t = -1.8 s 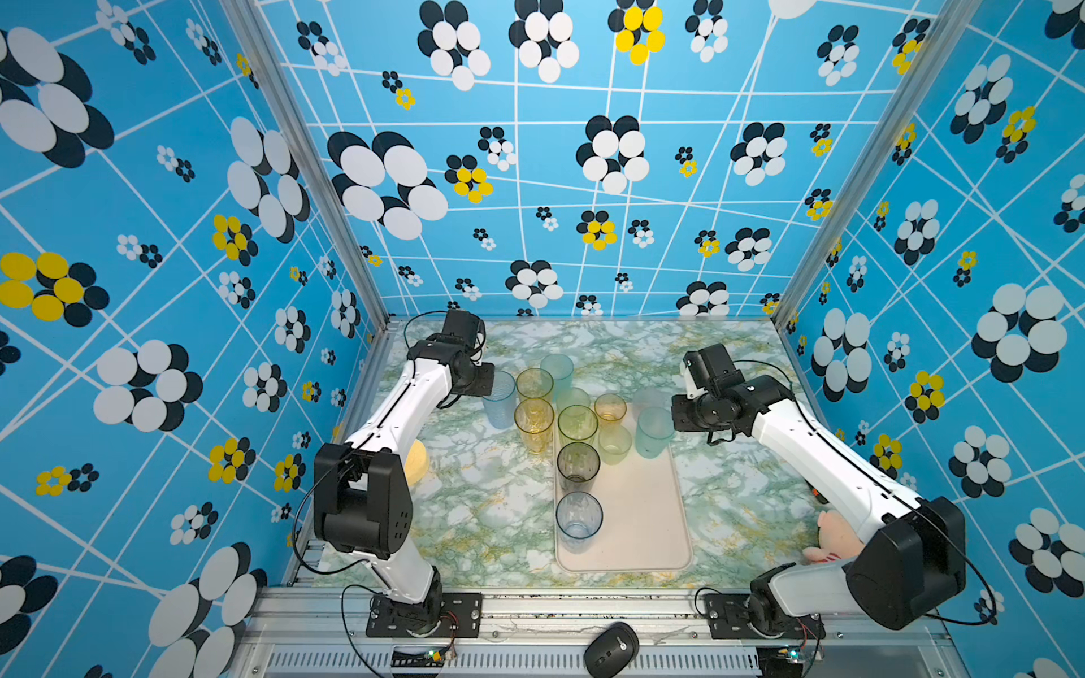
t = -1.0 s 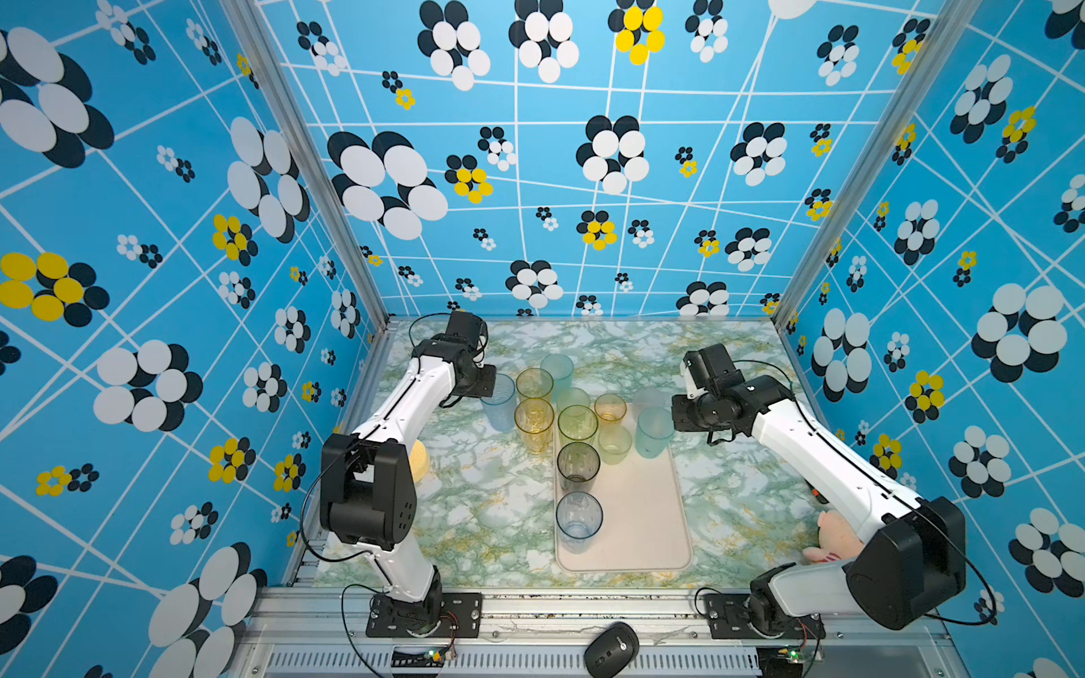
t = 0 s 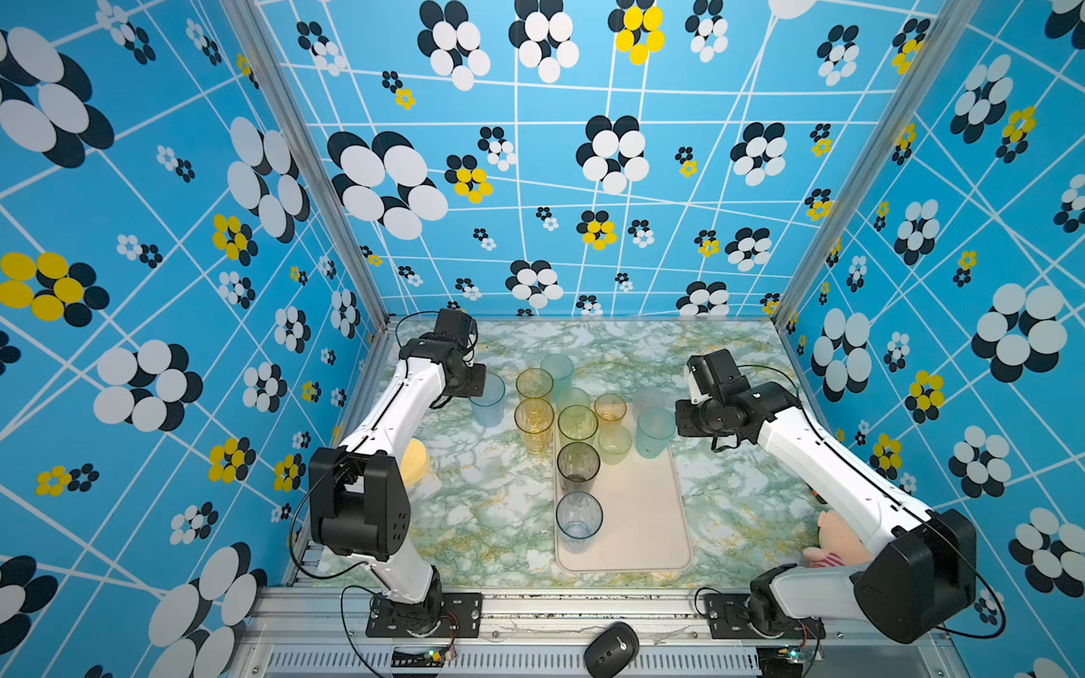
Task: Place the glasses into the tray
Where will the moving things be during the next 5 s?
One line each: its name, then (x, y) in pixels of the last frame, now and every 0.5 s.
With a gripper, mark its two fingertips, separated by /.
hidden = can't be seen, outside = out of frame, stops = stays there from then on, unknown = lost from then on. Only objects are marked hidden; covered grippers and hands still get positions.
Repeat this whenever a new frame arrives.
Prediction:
blue glass: (488, 400) (485, 373) (572, 410) (623, 450) (628, 466) stops
robot's left gripper: (466, 383)/(467, 383) (461, 359)/(463, 359) (551, 376)/(553, 377) (617, 423)/(618, 425) (622, 439)/(623, 441) (617, 438)/(618, 440) stops

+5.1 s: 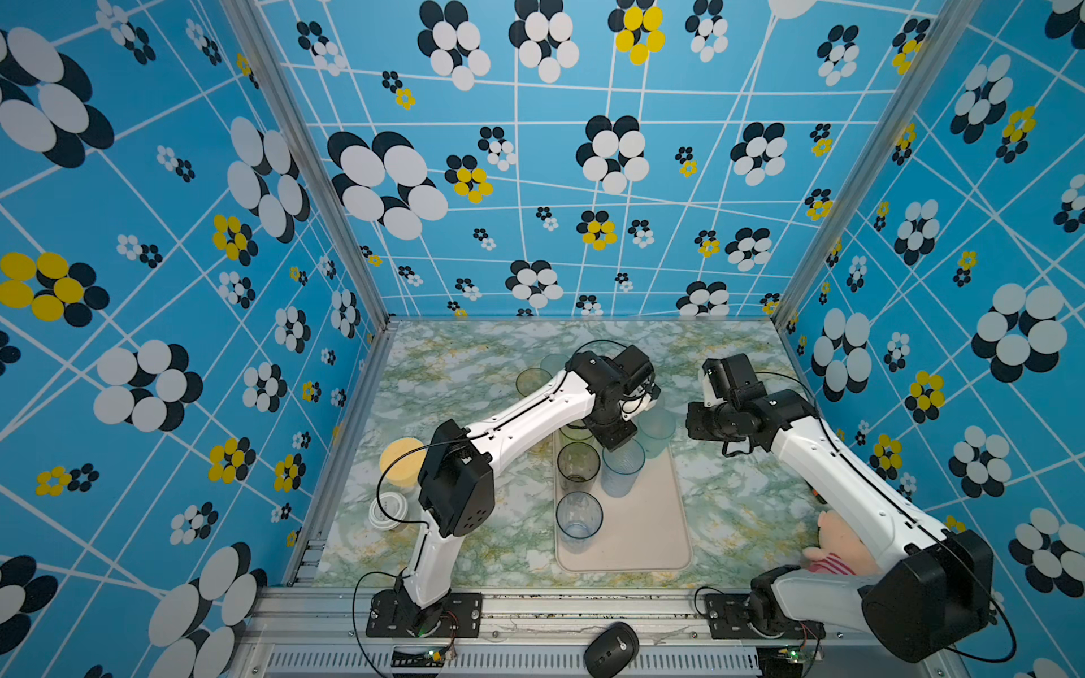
robot's left gripper: (611, 435)/(615, 439) (611, 433)/(616, 438) (612, 430)/(618, 437) (617, 411)/(624, 420) (580, 384)/(594, 396) (499, 390)/(515, 395) (501, 408)/(509, 410) (508, 409)/(517, 411) (512, 407)/(519, 408) stops
robot's right gripper: (687, 424)/(701, 425) (687, 424)/(701, 425) (686, 424)/(700, 425) (683, 424)/(697, 425) (681, 427)/(697, 428) (680, 432)/(695, 434) (670, 436)/(686, 437) stops

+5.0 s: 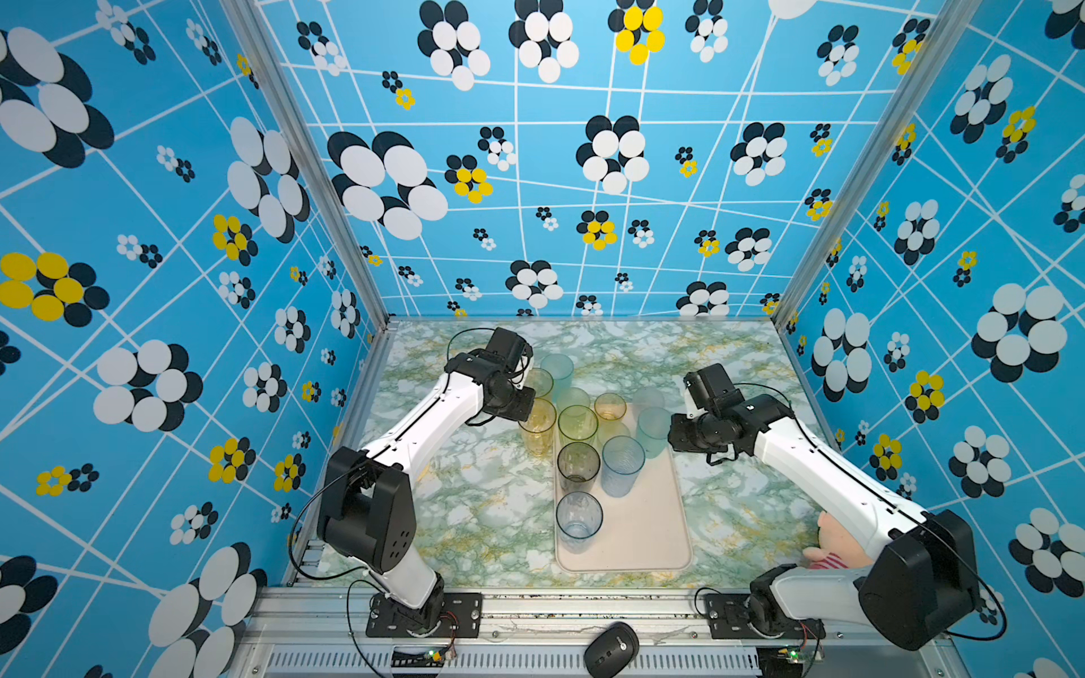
amber glass: (537, 427) (536, 427) (534, 427) (529, 424) (526, 417) (554, 422) (595, 459) (624, 495) (631, 503) stops
robot's left gripper: (519, 407)/(521, 407) (519, 407)/(521, 407) (515, 408)/(517, 408) (506, 405)/(507, 405) (499, 399)/(501, 399) (533, 399)/(535, 400) (588, 435)/(589, 437) (616, 469)/(617, 470) stops

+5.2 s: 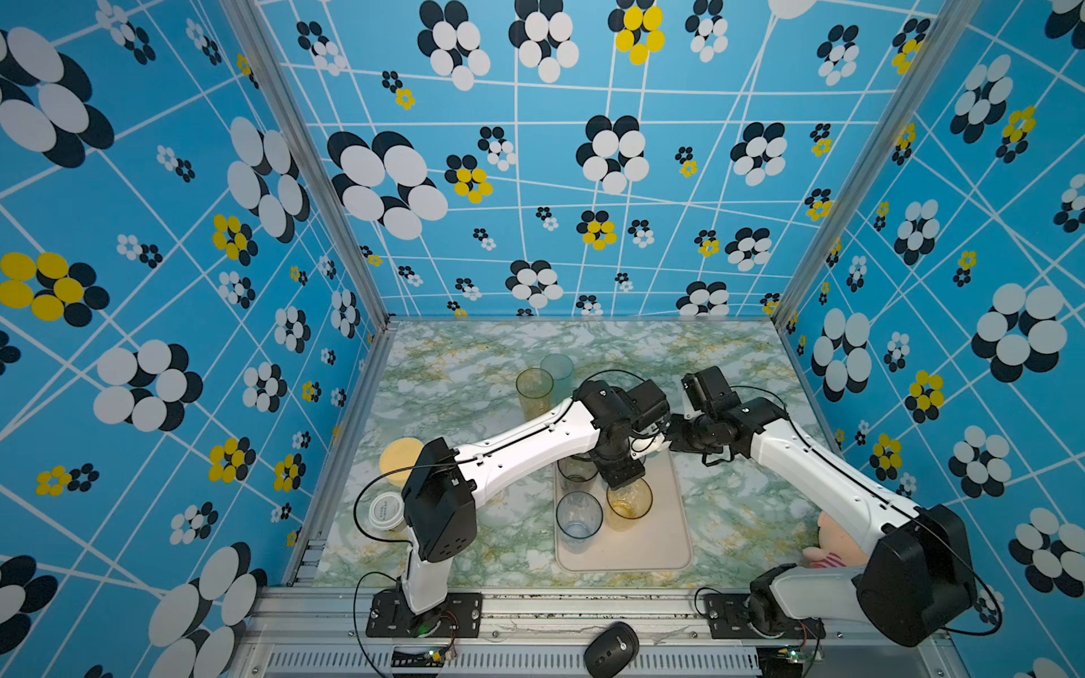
robot's left gripper: (620, 474)/(621, 476) (620, 475)/(621, 477) (618, 473)/(622, 480) (617, 472)/(623, 481) (620, 466)/(627, 478) (621, 457)/(628, 468) (536, 408)/(551, 416) (485, 411)/(502, 412) (476, 404)/(496, 403) (468, 404)/(488, 403) (463, 405)/(484, 404)
robot's right gripper: (665, 438)/(680, 440) (664, 437)/(679, 439) (664, 437)/(679, 438) (664, 437)/(679, 439) (664, 437)/(679, 439) (665, 437)/(680, 439) (671, 438)/(687, 440) (648, 404)/(665, 403) (578, 374)/(588, 372) (548, 374)/(557, 371) (548, 379)/(557, 376)

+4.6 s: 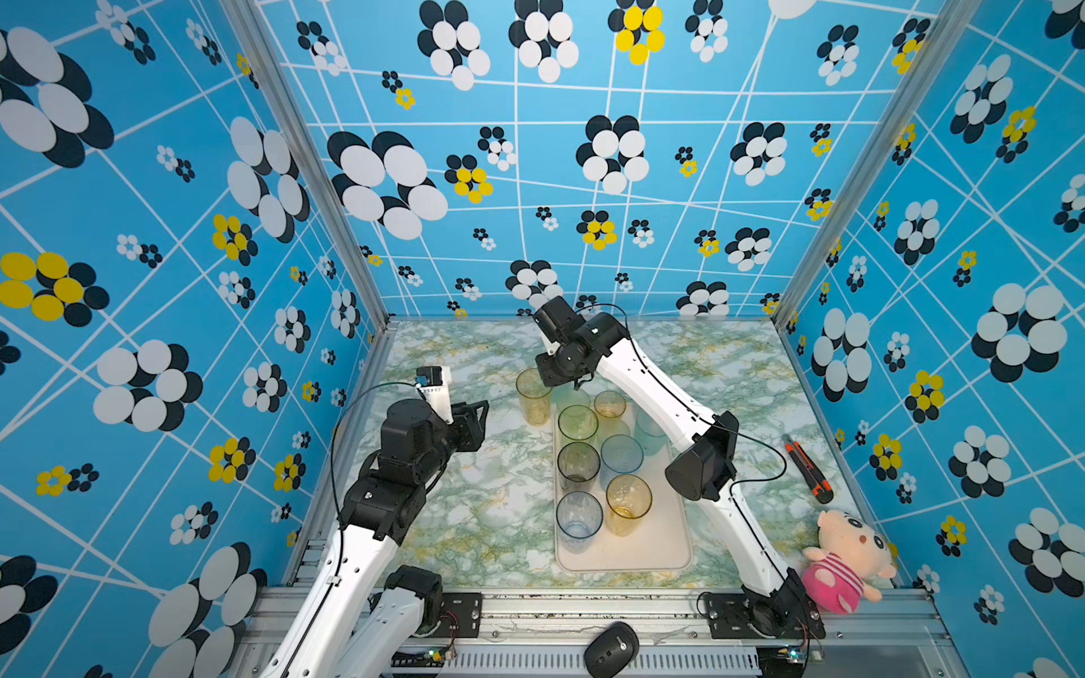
amber glass: (536, 395) (536, 395) (536, 395) (534, 396) (530, 393) (526, 386) (577, 375) (665, 401) (684, 439) (678, 457) (673, 476)
robot's right gripper: (548, 376)/(557, 373) (548, 379)/(556, 376) (545, 382)/(553, 379) (546, 380)/(550, 379) (547, 379)/(548, 378) (541, 374)/(542, 373) (593, 359)/(595, 359) (707, 395)/(709, 395) (714, 433)/(715, 432) (702, 443)/(703, 443) (699, 469)/(700, 469)

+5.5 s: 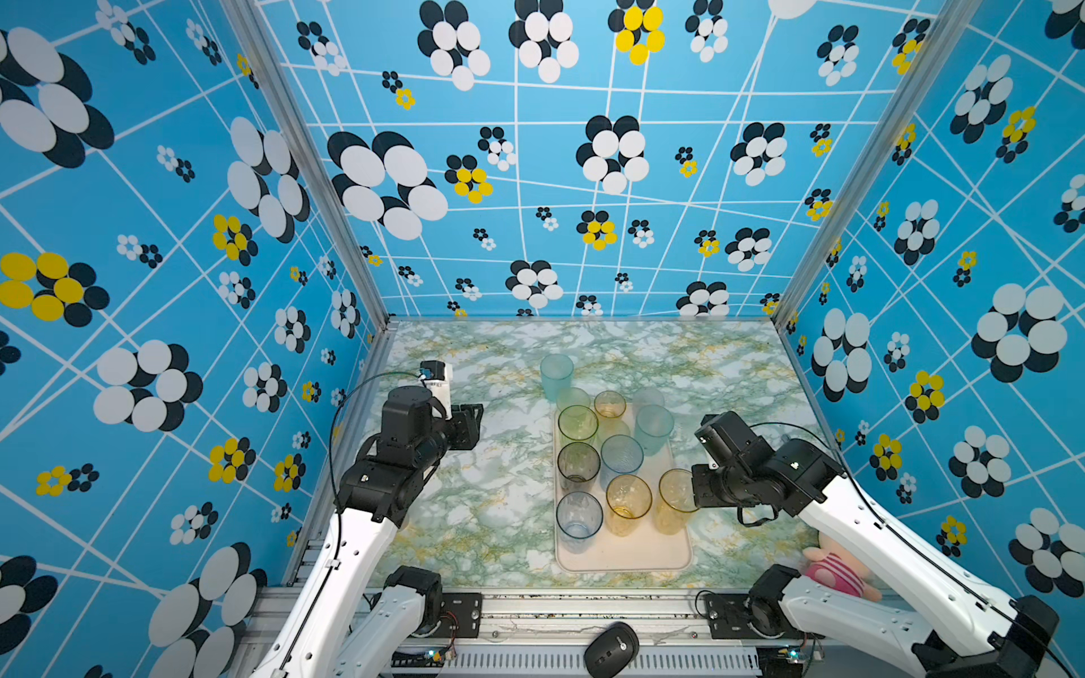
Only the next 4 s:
robot's left gripper: (460, 408)/(481, 407) (460, 408)/(481, 407) (460, 408)/(481, 407) (459, 408)/(481, 407) (459, 408)/(482, 407) (459, 407)/(482, 407) (468, 410)/(488, 410) (477, 407)/(496, 408) (481, 400)/(500, 401)
robot's right gripper: (700, 489)/(701, 489) (696, 494)/(697, 494) (695, 496)/(696, 496) (693, 496)/(697, 496) (691, 496)/(697, 496) (689, 495)/(697, 495) (692, 484)/(703, 484) (694, 445)/(710, 444) (672, 410)/(689, 407)

